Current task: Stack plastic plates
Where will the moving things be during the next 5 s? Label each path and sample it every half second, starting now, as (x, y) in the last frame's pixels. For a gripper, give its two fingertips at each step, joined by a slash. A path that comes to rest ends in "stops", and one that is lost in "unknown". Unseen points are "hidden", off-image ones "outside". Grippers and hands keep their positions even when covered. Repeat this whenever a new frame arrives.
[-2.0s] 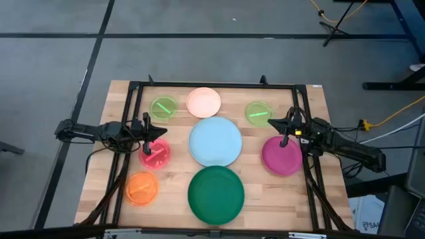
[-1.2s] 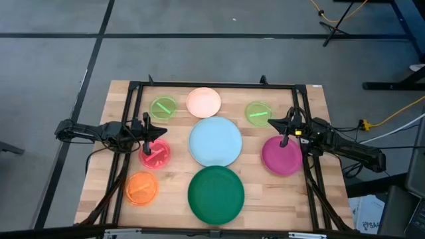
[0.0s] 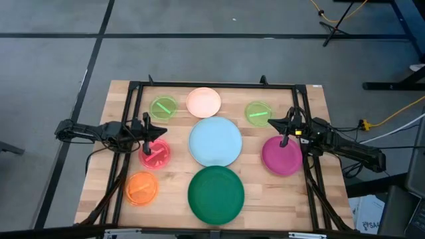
robot's left gripper: (167, 129)/(167, 130) (164, 121)/(164, 121) (168, 121)/(168, 122) (172, 123)/(172, 124) (172, 124)/(172, 124) (170, 121)/(170, 122) (169, 120)/(169, 120) (169, 118)/(169, 119) stops
robot's right gripper: (268, 121)/(268, 121) (269, 119)/(269, 119) (262, 120)/(262, 120) (244, 132)/(244, 132) (234, 153)/(233, 145) (229, 164)/(229, 156) (217, 165)/(217, 158) (218, 168)/(218, 162) (218, 165)/(218, 164) stops

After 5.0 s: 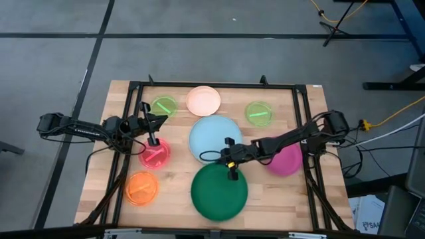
dark green plate: (219, 192) (217, 173) (215, 148) (215, 137) (216, 140) stops
robot's right gripper: (216, 162)/(216, 162) (218, 145)/(218, 145) (221, 119)/(221, 119) (222, 113)/(222, 113) (222, 116)/(222, 116) (222, 117)/(223, 114) (243, 116)/(244, 112) (265, 128)/(266, 124) (272, 140)/(272, 137) stops

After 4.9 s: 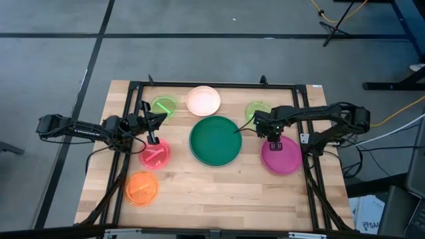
magenta plate: (281, 155) (277, 158) (273, 161) (269, 164) (258, 162) (235, 147) (223, 138) (219, 139) (219, 138) (215, 138) (215, 139)
robot's right gripper: (270, 141)/(270, 137) (269, 141)/(269, 139) (268, 143)/(268, 143) (266, 146)/(266, 146) (257, 142)/(257, 142) (241, 129)/(241, 129) (230, 117)/(230, 117) (226, 122)/(226, 122) (226, 121)/(226, 120) (224, 114)/(226, 110) (228, 99)/(231, 96)

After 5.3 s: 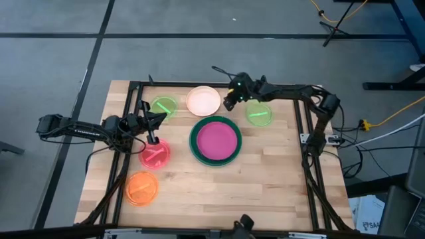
dark green plate: (216, 141) (216, 141) (216, 141) (216, 141) (217, 147) stops
light blue plate: (215, 141) (215, 141) (215, 141) (215, 141) (217, 148) stops
magenta plate: (217, 141) (216, 139) (216, 140) (216, 139) (218, 147) stops
pale pink plate: (203, 101) (203, 101) (203, 101) (203, 101) (209, 106) (211, 113) (213, 119) (216, 128) (220, 148) stops
robot's right gripper: (224, 99)/(227, 96) (220, 98)/(224, 95) (218, 99)/(222, 97) (218, 101)/(221, 99) (219, 99)/(220, 99) (217, 94)/(217, 94) (219, 89)/(219, 89) (219, 112)/(219, 112) (221, 129)/(221, 129) (219, 131)/(219, 129) (226, 131)/(227, 126)

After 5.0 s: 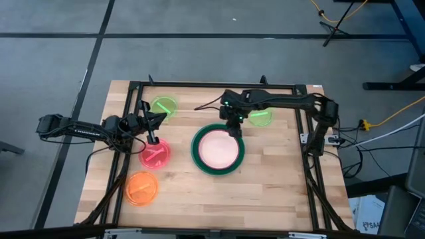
small translucent green plate: (258, 114) (258, 114) (258, 114) (258, 113) (256, 110) (254, 108) (246, 114) (230, 132) (222, 141) (221, 144) (219, 147)
robot's right gripper: (226, 131)/(227, 126) (246, 129)/(246, 124) (252, 128)/(252, 123) (250, 126)/(251, 122) (251, 124)/(252, 121) (253, 119)/(253, 119) (249, 120)/(249, 120) (238, 140)/(238, 140) (233, 156)/(233, 156) (231, 159)/(231, 159) (230, 158)/(230, 158)

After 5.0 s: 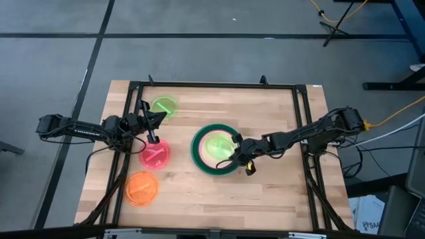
robot's left gripper: (166, 112)/(166, 112) (166, 112)/(166, 112) (166, 112)/(166, 113) (178, 114)/(178, 114) (192, 117)/(192, 117) (190, 114)/(192, 118) (181, 111)/(184, 114) (175, 112)/(178, 115) (172, 114)/(175, 117) (172, 113)/(172, 114) (180, 112)/(180, 112)
robot's right gripper: (230, 158)/(230, 158) (229, 157)/(228, 155) (229, 157)/(228, 151) (238, 149)/(236, 143) (241, 147)/(241, 141) stops

